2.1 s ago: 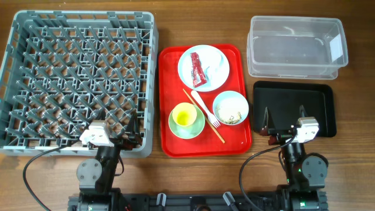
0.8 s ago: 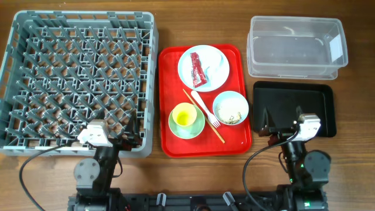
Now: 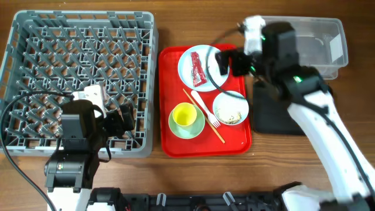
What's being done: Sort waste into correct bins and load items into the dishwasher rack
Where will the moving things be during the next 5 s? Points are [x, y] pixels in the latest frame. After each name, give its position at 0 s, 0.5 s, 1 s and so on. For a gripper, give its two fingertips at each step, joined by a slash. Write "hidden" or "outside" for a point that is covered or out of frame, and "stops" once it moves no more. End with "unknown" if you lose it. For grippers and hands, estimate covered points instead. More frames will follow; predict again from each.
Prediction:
crumpled white napkin: [214, 66] [234, 62] [255, 59] [272, 56] [272, 57] [272, 57] hidden hidden [272, 57] stops
red wrapper: [197, 70] [202, 70] [206, 70] [210, 70] [210, 70] [273, 50] [280, 53] [285, 55] stops
light blue bowl: [230, 108] [230, 108] [230, 108] [230, 108] [230, 108] [230, 108] [230, 108] [230, 108] [234, 103] [250, 98] [272, 96]
rice and food scraps: [230, 113] [230, 113] [230, 113] [230, 113] [230, 113] [230, 113] [230, 113] [230, 113] [234, 108] [253, 104] [275, 109]
robot's right gripper: [218, 55]/[247, 49] [201, 60]/[222, 63] [225, 56]/[225, 56] [256, 30]/[282, 39] [196, 77]/[218, 74] [239, 43]/[239, 43] [258, 56]/[284, 65] [206, 104]/[220, 105] [216, 108]/[217, 108] [244, 81]/[244, 81] [275, 85]/[275, 85]

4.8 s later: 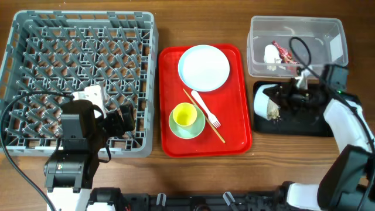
light blue bowl: [265, 101] [282, 88] [268, 76] [239, 49] [211, 53] [205, 69] [209, 73] stops
yellow cup: [185, 115] [185, 115] [185, 115] [185, 115] [185, 115] [185, 115] [186, 115] [191, 92] [185, 80] [179, 84] [175, 84]
robot's left gripper: [101, 111]/[131, 106] [101, 111]/[131, 106] [101, 111]/[131, 106] [101, 111]/[131, 107] [101, 111]/[131, 107] [101, 111]/[131, 107] [101, 111]/[131, 107] [101, 111]/[131, 107] [160, 72]/[170, 82] [171, 82]/[170, 96] [174, 86]/[173, 96]
robot's right gripper: [264, 91]/[264, 91] [294, 77]/[293, 77] [290, 69]/[290, 69] [244, 38]/[244, 39] [202, 55]/[202, 55] [190, 79]/[200, 76] [197, 116]/[209, 114] [198, 115]/[198, 115] [192, 80]/[192, 80] [188, 84]/[188, 84] [187, 84]/[189, 85]

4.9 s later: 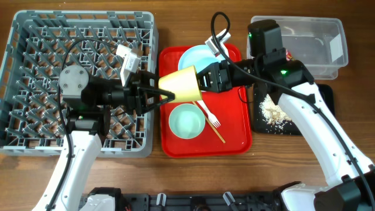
yellow cup: [180, 85] [152, 80] [124, 93] [96, 118] stops
green bowl: [187, 121] [187, 121] [187, 121] [187, 121] [187, 121] [185, 119] [156, 85] [128, 80] [110, 91] [107, 94] [107, 94]
robot's left gripper: [173, 86]/[173, 95] [142, 77]/[146, 79] [95, 103]/[109, 95] [85, 122]/[106, 112] [143, 89]/[171, 88] [200, 129]/[203, 130] [184, 85]/[184, 85] [131, 65]/[131, 65] [88, 96]/[97, 78] [167, 52]/[192, 61] [201, 84]/[212, 91]
robot's right gripper: [187, 84]/[188, 84] [204, 82]/[214, 85] [244, 92]/[257, 96] [244, 94]/[259, 97] [262, 89]/[289, 103] [265, 91]/[292, 104] [265, 92]/[292, 105] [265, 92]/[292, 105] [265, 92]/[292, 105] [274, 98]/[303, 113] [278, 98]/[308, 113]

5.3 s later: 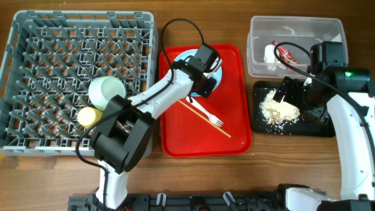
light blue bowl: [203, 74] [150, 45] [121, 47] [114, 60] stops
wooden chopstick: [203, 118] [203, 117] [203, 117] [203, 117] [203, 117] [203, 117] [196, 125] [194, 126] [192, 124] [182, 111] hidden
robot's left gripper: [205, 86]/[205, 86] [156, 37]/[156, 37] [118, 42]/[118, 42] [77, 56]/[79, 39] [171, 99]/[199, 93] [183, 125]/[209, 116] [186, 128]/[200, 123] [193, 124]/[194, 124] [190, 127]/[201, 123] [180, 109]/[180, 109] [134, 73]/[134, 73]

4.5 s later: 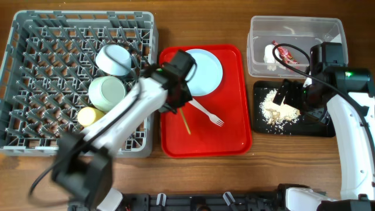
white plastic fork: [205, 111] [205, 111] [205, 111] [203, 113] [189, 114] [156, 95] [144, 88] [144, 88] hidden [144, 88] [144, 88]
light blue plate: [196, 72] [196, 72] [196, 72] [196, 72] [196, 72] [196, 72] [195, 73] [184, 78] [178, 52] [143, 50] [132, 75]
robot's left gripper: [178, 104]/[179, 104] [133, 73]/[133, 73] [157, 86]/[177, 83] [198, 114]/[213, 110] [193, 120]/[193, 120] [137, 71]/[137, 71] [169, 66]/[193, 71] [206, 95]/[208, 97] [205, 59]/[205, 59] [148, 40]/[148, 40] [114, 75]/[138, 62]
robot's right gripper: [278, 101]/[309, 115] [278, 101]/[309, 115] [278, 101]/[309, 115] [278, 100]/[309, 114] [278, 100]/[309, 114] [278, 101]/[309, 114] [278, 100]/[309, 114] [278, 100]/[309, 114] [278, 101]/[309, 114] [278, 101]/[309, 114] [260, 85]/[288, 95]

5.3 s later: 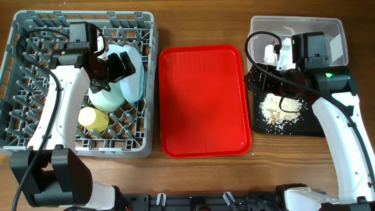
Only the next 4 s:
robot's left gripper: [109, 82]/[134, 69] [105, 108]/[135, 101] [99, 123]/[130, 117] [99, 123]/[130, 117] [99, 123]/[130, 117] [99, 123]/[130, 117] [93, 118]/[123, 113] [101, 112]/[130, 112] [101, 112]/[130, 112]
robot's right gripper: [246, 79]/[274, 86] [265, 97]/[297, 102] [266, 108]/[298, 114] [275, 105]/[308, 104] [266, 107]/[299, 105] [264, 109]/[297, 105] stops

